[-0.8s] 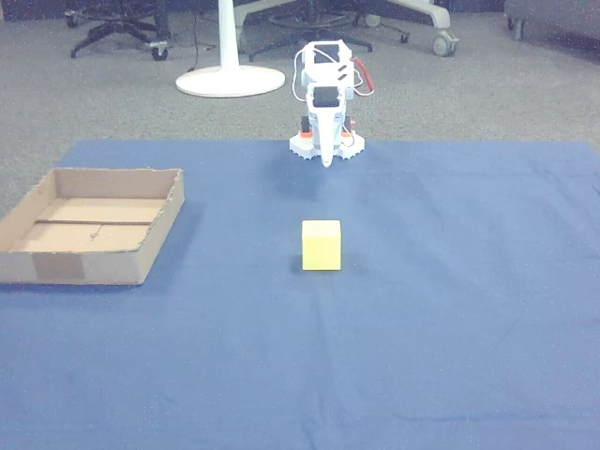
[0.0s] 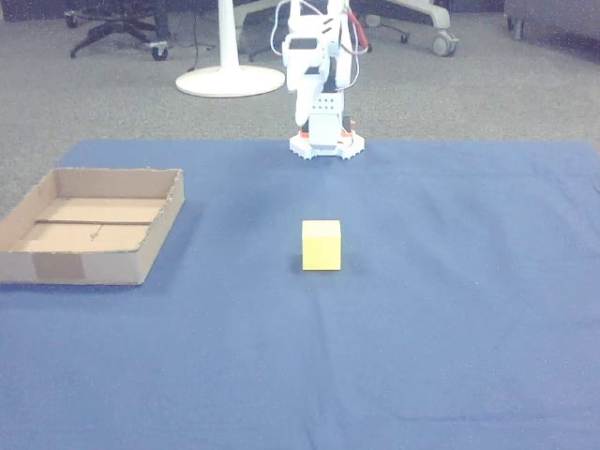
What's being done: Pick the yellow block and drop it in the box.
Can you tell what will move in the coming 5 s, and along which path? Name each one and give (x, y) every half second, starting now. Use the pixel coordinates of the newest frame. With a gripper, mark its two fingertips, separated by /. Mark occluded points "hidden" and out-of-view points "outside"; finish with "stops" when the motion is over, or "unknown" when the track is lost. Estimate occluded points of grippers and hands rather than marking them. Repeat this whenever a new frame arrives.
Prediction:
yellow block: (322, 245) (322, 245) (322, 245) (281, 223) (214, 186) (146, 149) (109, 170) (92, 207) (84, 217) stops
white robot gripper: (300, 125)/(304, 120) (317, 200)/(318, 189) (323, 236)/(323, 223) (283, 224)/(287, 214) (213, 181)/(225, 180) (142, 138)/(164, 145) (103, 160)/(128, 164) (97, 144)/(127, 160) outside outside outside

